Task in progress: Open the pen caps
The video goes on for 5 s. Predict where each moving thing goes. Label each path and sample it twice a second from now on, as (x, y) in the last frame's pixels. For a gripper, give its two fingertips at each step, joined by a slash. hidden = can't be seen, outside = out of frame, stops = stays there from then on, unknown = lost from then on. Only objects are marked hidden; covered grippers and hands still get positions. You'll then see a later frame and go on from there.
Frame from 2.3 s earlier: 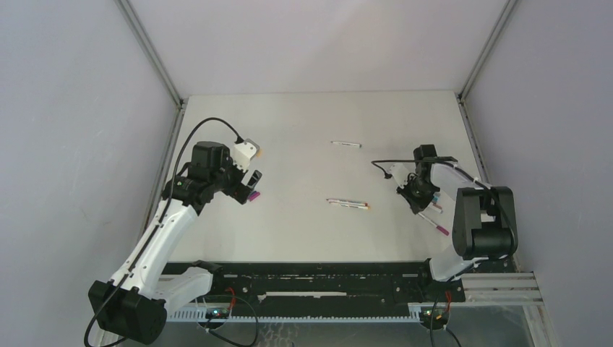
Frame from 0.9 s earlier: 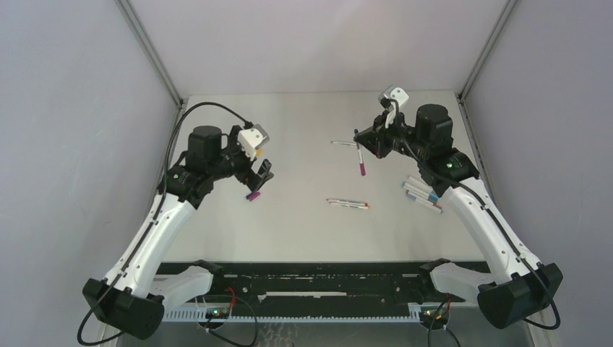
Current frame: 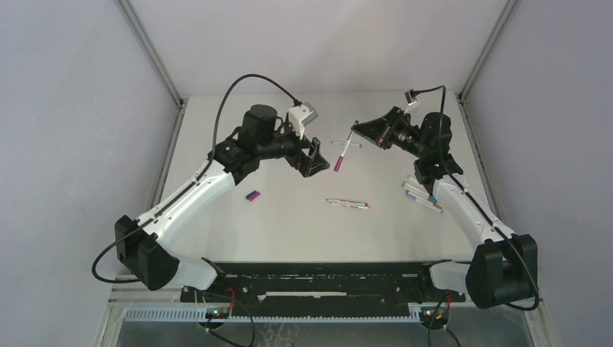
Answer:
white pen with magenta tip: (346, 147) (353, 144) hidden hidden hidden (329, 126) (319, 163) (322, 180) (323, 186) stops
magenta pen cap: (338, 164) (345, 157) hidden hidden hidden hidden (302, 168) (303, 182) stops
robot's left gripper: (314, 147)/(330, 165) (322, 145)/(341, 164) (330, 146)/(347, 166) (338, 154)/(343, 160) (339, 156)/(339, 156) (316, 142)/(317, 142) (301, 173)/(301, 173) (303, 190)/(303, 190) (304, 193)/(304, 193) (303, 191)/(303, 192) (299, 189)/(299, 189)
robot's right gripper: (353, 127)/(354, 128) (364, 127)/(365, 127) (366, 131)/(366, 132) (362, 133)/(363, 133) (362, 128)/(364, 136) (369, 120)/(382, 119) (340, 170)/(345, 143) (332, 191)/(331, 169) (322, 191)/(321, 181) (321, 186)/(321, 183) (319, 183)/(319, 181)

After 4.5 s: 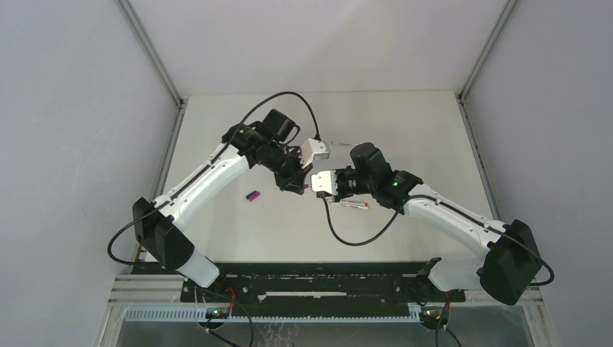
magenta pen cap: (304, 187) (300, 186) (298, 185) (297, 184) (297, 183) (296, 182) (296, 181) (296, 180) (296, 180) (295, 179) (287, 178)
robot's left gripper: (303, 191)/(303, 191) (299, 189)/(299, 189) (295, 188)/(295, 188) (295, 188)/(295, 188) (295, 188)/(295, 188) (295, 187)/(295, 187) (295, 185)/(295, 185) stops
robot's right gripper: (321, 185)/(321, 183) (319, 183)/(319, 181) (315, 182)/(315, 180) (316, 182)/(316, 180) (316, 181)/(316, 179) (316, 180)/(316, 178) (317, 178)/(317, 176) (317, 177)/(317, 175) stops

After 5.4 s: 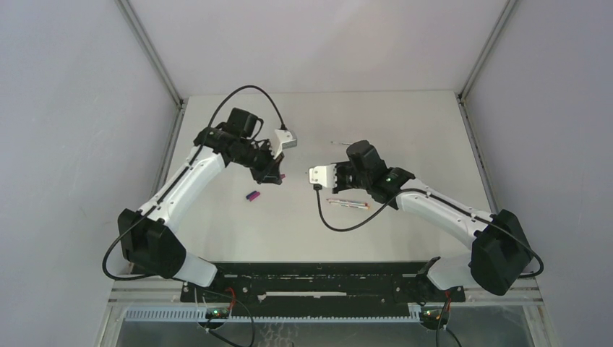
magenta pen cap: (280, 176) hidden hidden hidden hidden (250, 191) stops
robot's left gripper: (282, 182)/(282, 182) (277, 182)/(277, 182) (260, 174)/(260, 174) (248, 178)/(248, 178) (249, 187)/(249, 187) (251, 191)/(251, 191) (250, 193)/(251, 193) (249, 192)/(250, 193) (249, 193)/(252, 194) (247, 192)/(252, 194) (244, 187)/(249, 190)

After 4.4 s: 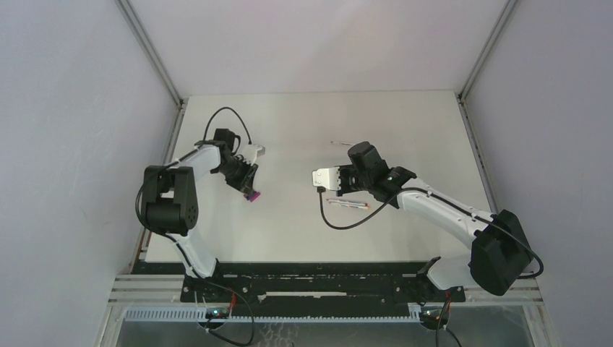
white pen with magenta tip: hidden hidden hidden hidden (346, 180) (348, 183) (349, 186) (350, 188) (350, 191) (350, 200) (350, 202)
robot's left gripper: (248, 192)/(252, 194) (244, 189)/(250, 191) (242, 182)/(250, 186) (242, 181)/(251, 185) (237, 177)/(255, 186) stops
robot's right gripper: (338, 178)/(338, 176) (338, 178)/(338, 176) (345, 182)/(345, 181) (354, 187)/(354, 185) (353, 185)/(353, 184) (352, 189)/(353, 188) (354, 190)/(355, 189) (354, 197)/(354, 196) stops

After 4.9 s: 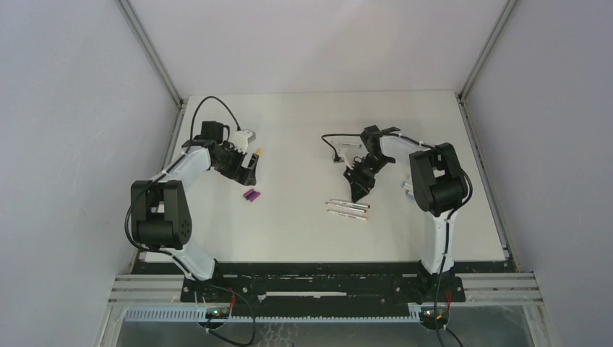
white pen with light blue cap: (423, 203) hidden hidden hidden (423, 203) (423, 203) (424, 205) (424, 210) (423, 213) (414, 210) (389, 192)
robot's right gripper: (352, 201)/(353, 198) (353, 206)/(358, 185) (354, 204)/(358, 178) (378, 196)/(388, 171) (402, 198)/(414, 179) (409, 208)/(418, 195) (414, 213)/(422, 201) (416, 214)/(422, 207) (420, 211)/(421, 210) (412, 209)/(413, 209) (387, 189)/(387, 188)

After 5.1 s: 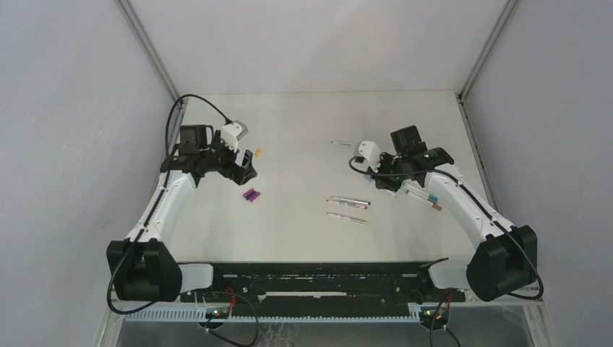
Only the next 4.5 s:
white pen with light blue cap: (381, 186) (347, 173) (324, 183) (316, 191) (311, 195) (310, 194) (309, 193) stops
robot's left gripper: (237, 159)/(256, 173) (252, 159)/(268, 177) (284, 161)/(293, 188) (299, 174)/(303, 197) (301, 179)/(304, 194) (304, 191)/(304, 191) (301, 189)/(301, 189) (300, 191)/(300, 191) (298, 191)/(298, 191) (296, 187)/(296, 187)
robot's right gripper: (378, 185)/(378, 184) (344, 170)/(344, 169) (320, 185)/(320, 184) (311, 195)/(311, 194) (308, 197)/(308, 197) (308, 197)/(308, 196) (311, 205)/(311, 191) (311, 206)/(310, 201) (311, 203)/(311, 202) (310, 198)/(310, 197)

